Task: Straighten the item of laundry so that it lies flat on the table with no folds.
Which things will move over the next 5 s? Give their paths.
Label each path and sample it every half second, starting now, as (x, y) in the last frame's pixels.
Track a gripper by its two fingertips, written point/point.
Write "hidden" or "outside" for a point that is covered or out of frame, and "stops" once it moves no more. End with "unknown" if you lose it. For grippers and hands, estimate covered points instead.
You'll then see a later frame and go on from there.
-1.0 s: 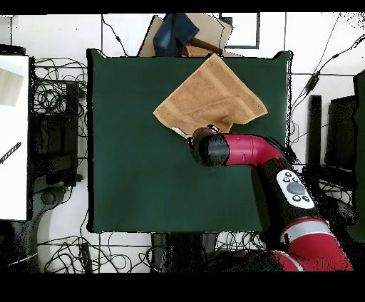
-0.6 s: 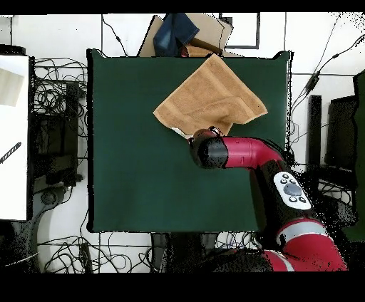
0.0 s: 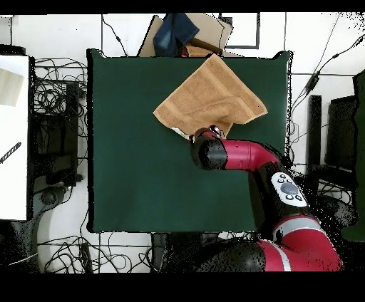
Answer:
tan towel: (209, 104) (209, 104) (209, 104) (209, 104) (209, 104) (210, 108) (204, 121) (199, 131) (198, 135) stops
gripper: (196, 133)/(206, 128) (195, 136)/(204, 131) (196, 135)/(205, 131) (199, 132)/(199, 132) (199, 132)/(199, 132) (200, 137)/(200, 137) (190, 156)/(190, 156) (185, 166)/(185, 166) (175, 176)/(185, 173) (171, 185)/(181, 184) (170, 187)/(181, 186)

